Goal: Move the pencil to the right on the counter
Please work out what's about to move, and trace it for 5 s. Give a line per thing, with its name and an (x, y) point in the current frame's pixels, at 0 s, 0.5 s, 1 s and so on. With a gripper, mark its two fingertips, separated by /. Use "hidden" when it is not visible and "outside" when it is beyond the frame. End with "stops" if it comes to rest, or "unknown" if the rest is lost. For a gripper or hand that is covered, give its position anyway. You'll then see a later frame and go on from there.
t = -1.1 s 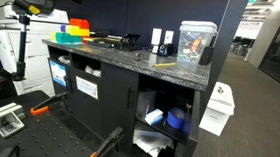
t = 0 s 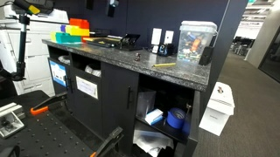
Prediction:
yellow pencil: (164, 65) (164, 65) (164, 65) (164, 65) (164, 65) (164, 64) (163, 64) (165, 63) (179, 55) (187, 65) (186, 71)
gripper: outside (152, 21)/(136, 18) (166, 43)/(153, 39) (165, 61)/(154, 56) (163, 66)/(153, 61) (162, 68)/(154, 64) (161, 66)/(158, 65) (160, 66)/(159, 66) (177, 58)/(176, 57) (182, 73)/(181, 72) (183, 73)/(181, 73)

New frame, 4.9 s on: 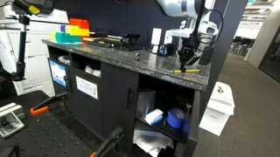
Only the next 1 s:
gripper: (182, 73)/(181, 73) (190, 73)/(182, 71) (192, 66)/(179, 63)

